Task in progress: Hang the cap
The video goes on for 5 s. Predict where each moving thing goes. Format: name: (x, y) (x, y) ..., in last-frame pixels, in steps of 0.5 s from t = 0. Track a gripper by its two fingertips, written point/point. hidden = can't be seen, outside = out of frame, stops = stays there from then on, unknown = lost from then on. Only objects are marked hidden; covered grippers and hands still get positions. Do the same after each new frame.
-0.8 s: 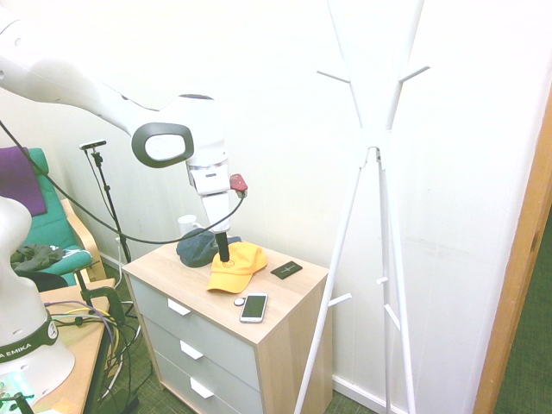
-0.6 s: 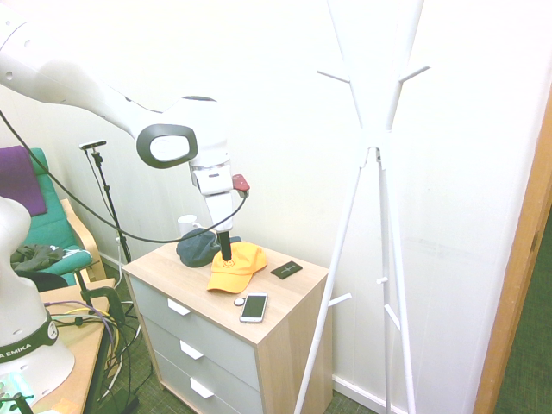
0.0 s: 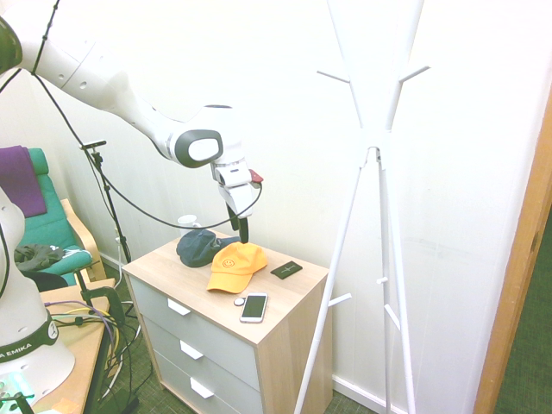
yellow smiley cap: (236, 267) (236, 267) (236, 267) (236, 267) (236, 267) (237, 267) (239, 267) (246, 262) (263, 246) (279, 231) (283, 202)
gripper: (244, 240)/(236, 228) (242, 242)/(233, 233) (237, 242)/(227, 234) (237, 243)/(227, 237) (243, 246)/(233, 240) (243, 248)/(235, 243) (243, 247)/(240, 245) (251, 242)/(250, 242) (268, 224)/(268, 223) (273, 203)/(273, 203) (270, 168)/(270, 168)

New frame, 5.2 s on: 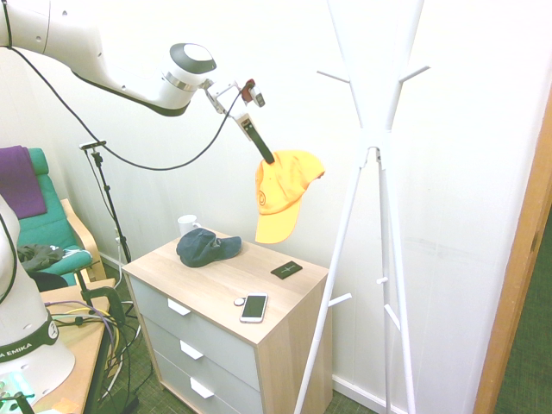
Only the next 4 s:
yellow smiley cap: (283, 191) (278, 149) (273, 102) (283, 102) (294, 102) (300, 113) (306, 123) (314, 130) (320, 133)
gripper: (270, 156)/(270, 157) (260, 113)/(260, 114) (254, 73)/(254, 74) (247, 39)/(248, 40) (274, 66)/(274, 68) (283, 93)/(284, 93) (286, 107)/(286, 108) (285, 107)/(287, 110) (283, 109)/(286, 116)

